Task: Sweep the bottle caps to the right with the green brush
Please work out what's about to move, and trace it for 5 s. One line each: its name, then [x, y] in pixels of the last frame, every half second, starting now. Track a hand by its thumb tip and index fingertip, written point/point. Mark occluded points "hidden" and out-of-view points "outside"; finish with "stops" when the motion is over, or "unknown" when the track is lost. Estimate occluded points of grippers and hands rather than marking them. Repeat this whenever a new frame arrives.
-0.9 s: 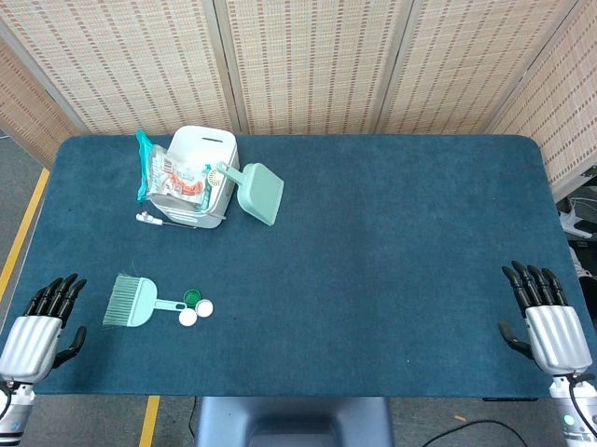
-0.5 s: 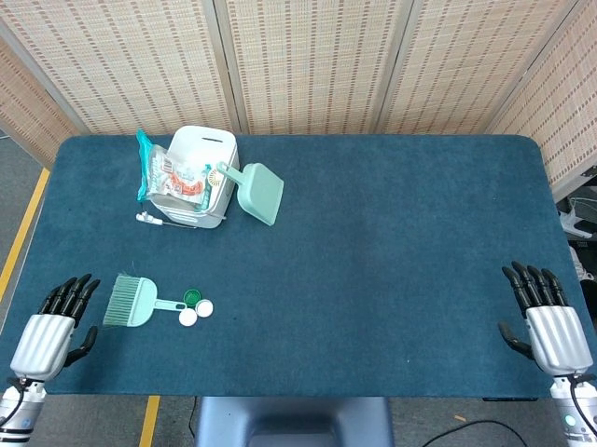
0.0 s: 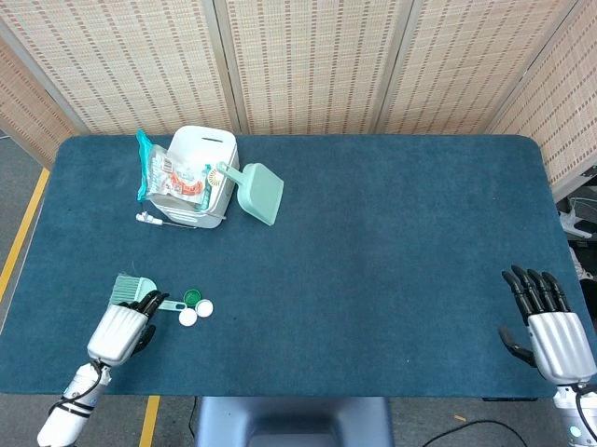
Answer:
green hand brush: [138, 302] [138, 302] [138, 302] [138, 302] [138, 302] [146, 300] [168, 301] [176, 299] [180, 300] [187, 303] [214, 307]
green bottle cap: [192, 298] [192, 298] [192, 298] [192, 298] [193, 297] [195, 296] [195, 295] [195, 295] [195, 295] [198, 295] [223, 290]
white bottle cap: [204, 308] [204, 308] [204, 308] [204, 308] [204, 308] [204, 308] [204, 308] [204, 308] [204, 308] [205, 308] [221, 308]
white bottle cap: [188, 318] [188, 318] [188, 318] [188, 318] [188, 318] [188, 318] [188, 318] [188, 318] [186, 316] [188, 317] [210, 324]
left robot hand: [153, 327]/[168, 295] [167, 317]/[180, 290] [168, 312]/[177, 292] [169, 311]/[177, 292] [168, 310]/[176, 290] [171, 310]/[176, 288] [178, 304]/[178, 285] [178, 298]/[176, 281] [181, 298]/[180, 281] [189, 301]/[189, 283] [219, 305]/[219, 288]

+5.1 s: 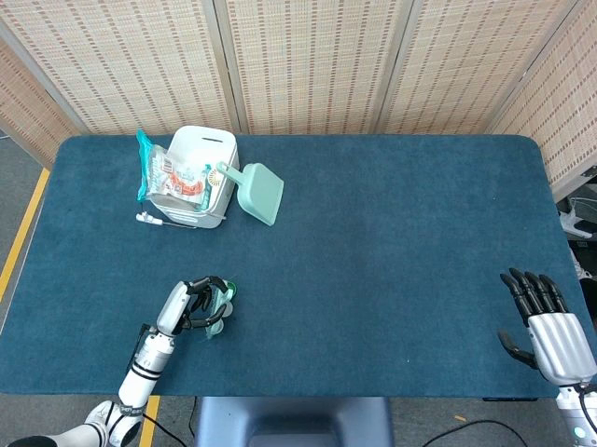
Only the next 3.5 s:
green hand brush: [219, 308] [245, 310] [230, 294] [248, 298] [260, 309] [218, 296] [184, 300] [173, 304]
green bottle cap: [229, 289] [251, 289] [251, 289] [257, 291] [276, 296] stops
white bottle cap: [225, 308] [248, 315] [248, 315] [252, 316] [266, 322] stops
white bottle cap: [215, 325] [243, 332] [243, 332] [246, 334] [258, 342] stops
left robot hand: [225, 306]/[226, 290] [252, 314]/[255, 296] [237, 292]/[241, 276] [257, 298]/[260, 282] [267, 318]/[273, 301] [229, 306]/[235, 289] [206, 313]/[211, 295] [200, 317]/[208, 283]

